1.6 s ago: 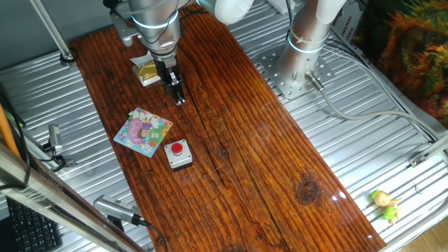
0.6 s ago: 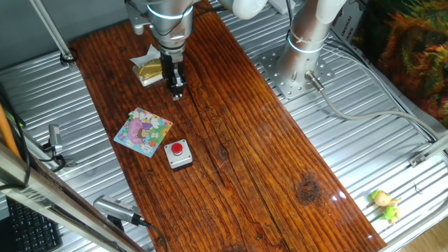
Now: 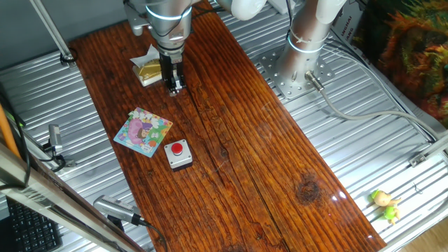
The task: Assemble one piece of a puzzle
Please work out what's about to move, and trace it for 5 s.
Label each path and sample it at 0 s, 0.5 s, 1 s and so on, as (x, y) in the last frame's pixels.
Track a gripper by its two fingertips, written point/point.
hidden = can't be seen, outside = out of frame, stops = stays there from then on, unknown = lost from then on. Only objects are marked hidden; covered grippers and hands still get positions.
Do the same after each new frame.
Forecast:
gripper: (173, 94)/(173, 94) (173, 94)/(173, 94) (172, 95)/(172, 95) (170, 95)/(170, 95) (163, 99)/(163, 99) (163, 97)/(163, 97) (163, 98)/(163, 98) (139, 102)/(139, 102) (116, 108)/(116, 108) (119, 106)/(119, 106) (121, 109)/(121, 109)

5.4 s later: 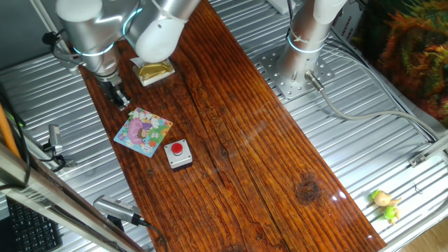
gripper: (124, 108)/(124, 108) (134, 108)/(134, 108) (134, 112)/(134, 112) (134, 112)/(134, 112) (134, 113)/(134, 113) (133, 113)/(133, 113) (133, 114)/(133, 114) (134, 114)/(134, 114) (133, 114)/(133, 114) (135, 114)/(132, 113) (139, 118)/(128, 108)

